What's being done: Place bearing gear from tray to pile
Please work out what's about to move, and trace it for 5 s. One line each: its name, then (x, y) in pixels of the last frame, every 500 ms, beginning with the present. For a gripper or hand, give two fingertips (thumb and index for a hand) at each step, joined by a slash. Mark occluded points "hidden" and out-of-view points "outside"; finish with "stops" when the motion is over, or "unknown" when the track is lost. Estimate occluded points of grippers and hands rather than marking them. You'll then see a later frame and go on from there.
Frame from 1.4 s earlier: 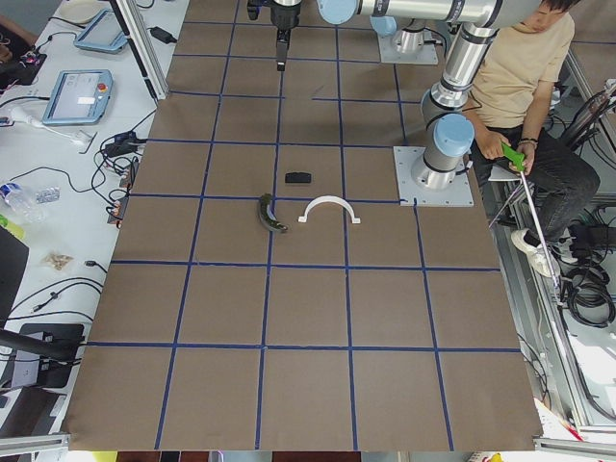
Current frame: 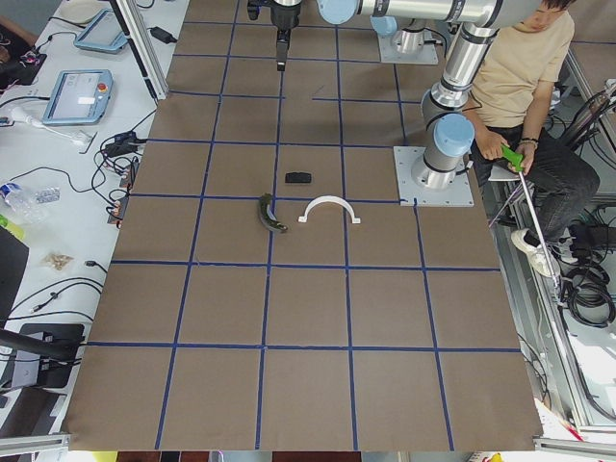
small black bearing gear: hidden hidden hidden hidden hidden hidden hidden (306, 89) (305, 93) (303, 100) (302, 105)
robot's right gripper: outside outside outside outside outside (306, 7)/(307, 4) (309, 44)/(310, 41) (308, 80)/(309, 77) (306, 100)/(308, 96) (301, 95)/(306, 84) (295, 52)/(299, 37)

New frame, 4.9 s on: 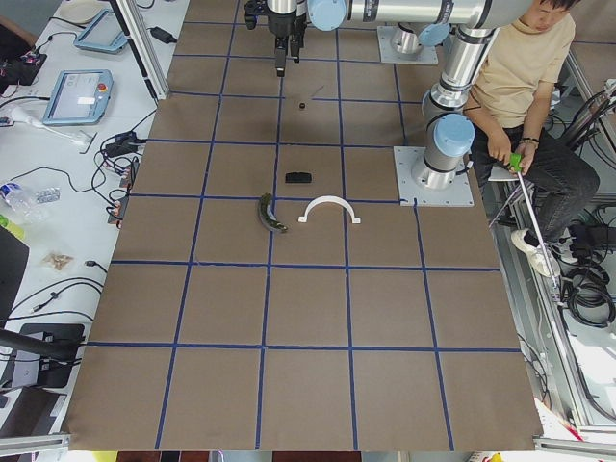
small black bearing gear: (302, 105) (302, 105) (302, 105) (302, 105) (302, 105) (302, 105) (302, 104) (302, 104) (302, 103) (308, 117) (314, 134)
hand on the left: (510, 153)/(506, 163) (499, 128)/(495, 141) (512, 121)/(507, 132) (527, 115)/(522, 124) outside outside outside outside (579, 137)/(574, 144) (575, 138)/(570, 146) (574, 139)/(568, 147)
hand on the right: (517, 154)/(517, 172) (512, 143)/(512, 155) outside outside outside outside outside outside outside outside outside
robot's left gripper: (281, 77)/(282, 58) (285, 81)/(286, 63) (299, 96)/(300, 80) (303, 108)/(304, 93) (303, 111)/(304, 96) (304, 112)/(305, 98) (304, 112)/(305, 101) (303, 108)/(304, 104) (303, 106)/(303, 102) (308, 116)/(308, 112) (316, 139)/(316, 134)
robot's right gripper: (297, 61)/(301, 47) (290, 23)/(293, 7) outside outside outside outside outside stops

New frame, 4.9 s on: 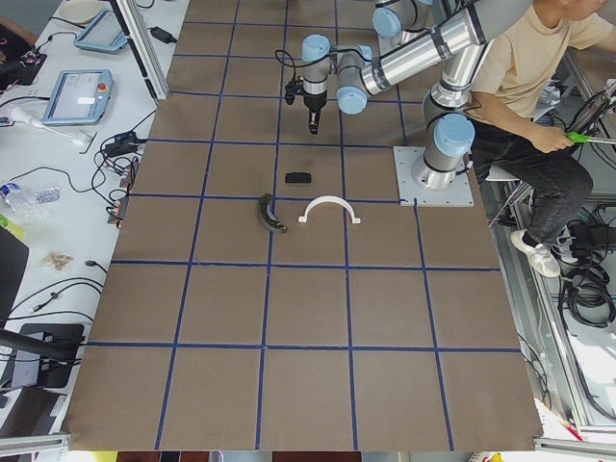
small black bearing gear: (314, 130) (317, 152) (319, 174) (320, 186) (318, 191) stops
small black bearing gear: hidden hidden hidden hidden (304, 18) (307, 45) hidden hidden hidden hidden hidden
hand on the left: (572, 140)/(566, 147) (582, 138)/(577, 147) (591, 136)/(589, 146) (602, 130)/(601, 144) (614, 121)/(613, 139) outside outside outside outside outside outside
robot's left gripper: (314, 133)/(315, 128) (321, 159)/(321, 154) (323, 182)/(325, 177) (321, 191)/(322, 185) (321, 193)/(323, 184) (318, 193)/(322, 172) (315, 172)/(318, 152) (317, 161)/(317, 142) (316, 155)/(315, 137) (317, 135)/(314, 118) (318, 118)/(315, 101)
robot's right gripper: outside outside outside outside (304, 15)/(305, 12) (306, 47)/(308, 44) (305, 82)/(306, 79) (305, 100)/(305, 96) (299, 93)/(298, 83) (288, 50)/(286, 37) (285, 10)/outside

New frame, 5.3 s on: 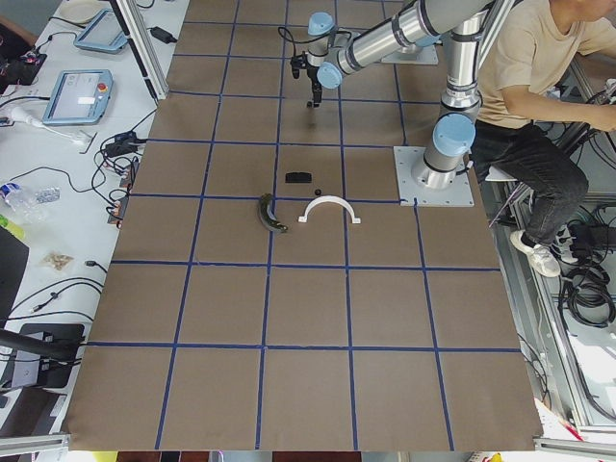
small black bearing gear: (310, 104) (310, 104) (310, 104) (308, 104) (306, 103) (304, 105) (299, 130) (295, 154) (292, 174) (295, 184) (298, 190)
robot's left gripper: (316, 107)/(314, 91) (313, 109)/(312, 94) (307, 110)/(306, 95) (307, 108)/(307, 101) (307, 106)/(307, 103) (303, 107)/(303, 103) (299, 126)/(299, 122) (297, 159)/(298, 154) (295, 182)/(296, 176) (296, 187)/(297, 182) (298, 194)/(299, 189)

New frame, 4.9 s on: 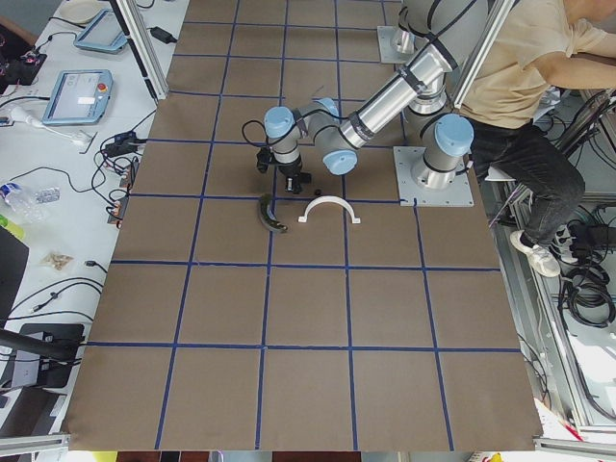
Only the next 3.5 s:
robot's left gripper: (297, 193)/(298, 188) (299, 196)/(299, 190) (295, 198)/(297, 180) (291, 170)/(294, 149) (294, 118)/(297, 97) (300, 85)/(301, 66) (292, 75)/(292, 55) (293, 75)/(293, 55)

